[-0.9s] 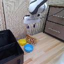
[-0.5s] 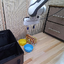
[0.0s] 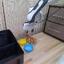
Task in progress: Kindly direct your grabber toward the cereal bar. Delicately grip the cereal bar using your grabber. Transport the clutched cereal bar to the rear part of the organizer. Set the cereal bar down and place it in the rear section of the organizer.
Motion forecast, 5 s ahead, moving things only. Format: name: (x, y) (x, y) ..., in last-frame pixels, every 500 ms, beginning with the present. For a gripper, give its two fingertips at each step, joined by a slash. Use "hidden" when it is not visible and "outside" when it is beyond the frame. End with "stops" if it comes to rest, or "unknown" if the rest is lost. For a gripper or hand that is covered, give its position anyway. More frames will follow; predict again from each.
yellow granola bar box: (31, 40) (31, 40) (32, 40) (32, 39) (33, 35) (35, 30) (36, 26) (36, 23) (33, 22) (28, 22) (23, 24)
gripper: (32, 32)/(28, 33) (34, 35)/(29, 36) (34, 39)/(30, 40) (34, 39)/(30, 40) (34, 37)/(32, 37) (35, 29)/(34, 30) (36, 24)/(34, 24) (37, 21)/(35, 21) (34, 20)/(32, 20) (29, 20)/(27, 20) (25, 22)/(23, 21)

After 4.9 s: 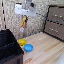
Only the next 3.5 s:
yellow granola bar box: (24, 23) (19, 24) (16, 22) (13, 19) (11, 16) (8, 21) (6, 25) (4, 29)
gripper: (26, 21)/(24, 21) (20, 22)/(18, 21) (17, 20)/(15, 20) (14, 17)/(12, 16) (11, 14)/(10, 13) (8, 16)/(6, 15) (4, 21)/(3, 20) (1, 27)/(1, 26)

